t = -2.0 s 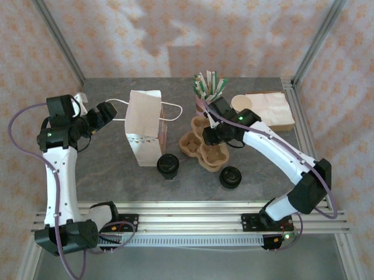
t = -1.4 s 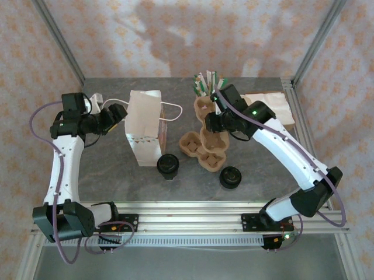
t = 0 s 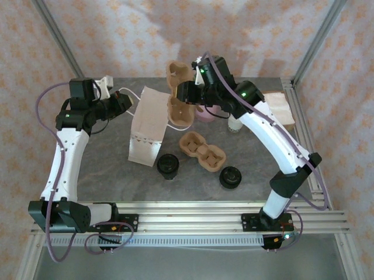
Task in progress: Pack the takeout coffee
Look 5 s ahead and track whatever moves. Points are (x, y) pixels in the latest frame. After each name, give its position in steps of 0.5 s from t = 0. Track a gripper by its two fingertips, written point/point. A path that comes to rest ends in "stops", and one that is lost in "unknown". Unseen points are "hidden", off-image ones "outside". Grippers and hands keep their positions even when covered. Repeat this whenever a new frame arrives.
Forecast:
brown pulp cup carrier: (181, 94) (175, 98) (174, 105) (168, 114) (170, 117) (172, 120) (172, 120) (171, 120) (171, 120) (171, 118) (171, 116)
robot's left gripper: (132, 101)/(132, 101) (141, 101)/(141, 100) (147, 103)/(148, 103) (148, 103)/(148, 103) (150, 104)/(151, 104) (153, 105)/(154, 105) (154, 106)/(154, 106) (156, 107)/(156, 107) (157, 107)/(158, 107) stops
robot's right gripper: (178, 93)/(185, 93) (174, 96)/(180, 98) (174, 103)/(179, 106) (171, 110)/(175, 114) (173, 117)/(178, 120) (175, 116)/(179, 120) (175, 117)/(180, 121) (175, 117)/(180, 120) (172, 117)/(176, 120) (172, 116)/(177, 118) (173, 111)/(177, 114)

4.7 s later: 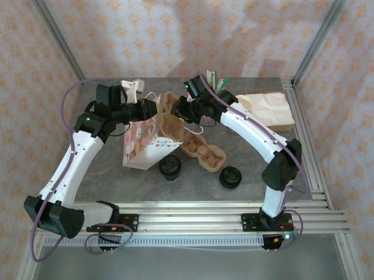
paper bag with handles: (151, 131) (152, 131) (150, 134) (146, 134) (142, 134) (142, 134) (141, 134) (141, 132) (140, 130) (140, 127) (136, 126)
brown pulp cup carrier: (172, 117) (171, 116) (159, 124) (153, 127) (151, 127) (151, 127) (151, 127) (153, 125) (174, 127) (194, 130) (205, 121)
robot's left gripper: (159, 107)/(159, 107) (160, 108)/(160, 108) (160, 108)/(160, 108) (159, 111)/(159, 111) (155, 113)/(156, 113) (155, 113)/(156, 113) (155, 113)/(156, 113) (152, 112)/(152, 112) (147, 108)/(147, 108) (139, 102)/(140, 102) (139, 103)/(140, 102)
robot's right gripper: (173, 114)/(177, 116) (173, 111)/(177, 113) (172, 112)/(177, 115) (171, 123)/(176, 125) (163, 123)/(168, 125) (159, 122)/(164, 125) (160, 125)/(161, 126) (168, 121)/(168, 121) (195, 102)/(195, 102) (223, 136)/(223, 136) (229, 129)/(229, 129)

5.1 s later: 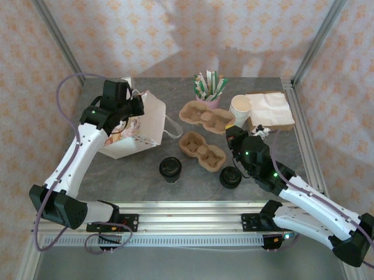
paper bag with handles: (134, 126) (140, 125) (139, 124) (134, 126) (129, 129) (126, 130) stops
brown pulp cup carrier: (207, 117) (206, 136) (204, 144) (203, 147) (202, 150) stops
robot's left gripper: (139, 103)/(140, 103) (136, 95)/(137, 95) (128, 98)/(129, 98) (116, 108)/(118, 106) (93, 122)/(113, 107) (63, 132)/(79, 111) (62, 130)/(72, 108) (70, 100)/(86, 90) (90, 86)/(110, 88) (84, 89)/(109, 92) (55, 109)/(74, 95)
robot's right gripper: (229, 127)/(229, 127) (224, 143)/(224, 143) (222, 149)/(223, 152) (222, 149)/(230, 157) (206, 136)/(220, 132) (207, 141)/(219, 135) (205, 150)/(213, 143) (202, 149)/(209, 141) (201, 152)/(207, 144) (200, 154)/(206, 146) (200, 153)/(205, 146)

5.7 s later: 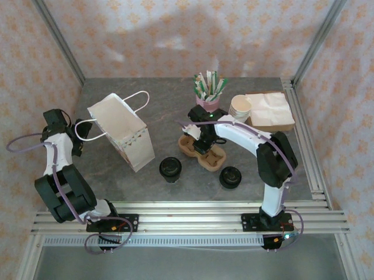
paper bag with handles: (124, 131) (129, 129) (135, 129) (138, 129) (145, 129) (151, 129) (152, 129) (153, 130) (154, 131) (157, 132) (157, 133)
brown pulp cup carrier: (202, 150) (203, 149) (202, 146) (202, 128) (198, 103) (179, 85) (158, 92) (149, 105) (152, 115) (154, 121) (155, 122)
robot's left gripper: (81, 147)/(88, 128) (97, 149)/(104, 132) (109, 152)/(116, 136) (116, 153)/(123, 138) (125, 158)/(133, 144) (128, 160)/(139, 146) stops
robot's right gripper: (201, 150)/(204, 147) (201, 148)/(205, 143) (202, 148)/(206, 143) (201, 130)/(206, 127) (197, 106)/(204, 105) (178, 86)/(185, 85) (146, 95)/(152, 93) (148, 104)/(154, 102) (151, 115)/(157, 112) (154, 121)/(159, 119) (154, 126)/(159, 123)

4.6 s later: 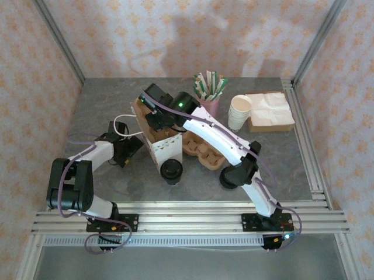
brown pulp cup carrier: (155, 122) (155, 123) (155, 123) (156, 124) (157, 124) (158, 127) (159, 131) (160, 135) (161, 138) (162, 140) (163, 141)
robot's right gripper: (155, 122)/(160, 120) (154, 127)/(159, 124) (155, 127)/(160, 125) (157, 130)/(162, 128) (156, 130)/(160, 127) (157, 134)/(161, 132) (158, 138)/(163, 136) (161, 142)/(165, 140) (162, 146)/(166, 144) (163, 148)/(168, 146) (160, 147)/(170, 143)

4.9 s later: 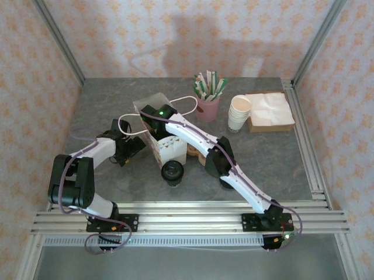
robot's right gripper: (161, 148)/(169, 144) (156, 139)/(169, 134) (153, 123)/(167, 119) (145, 108)/(160, 104) (160, 115)/(175, 108) (190, 147)/(203, 137) (179, 168)/(191, 158) (170, 173)/(183, 161) (164, 172)/(178, 159) (167, 173)/(180, 161) (172, 173)/(183, 163)

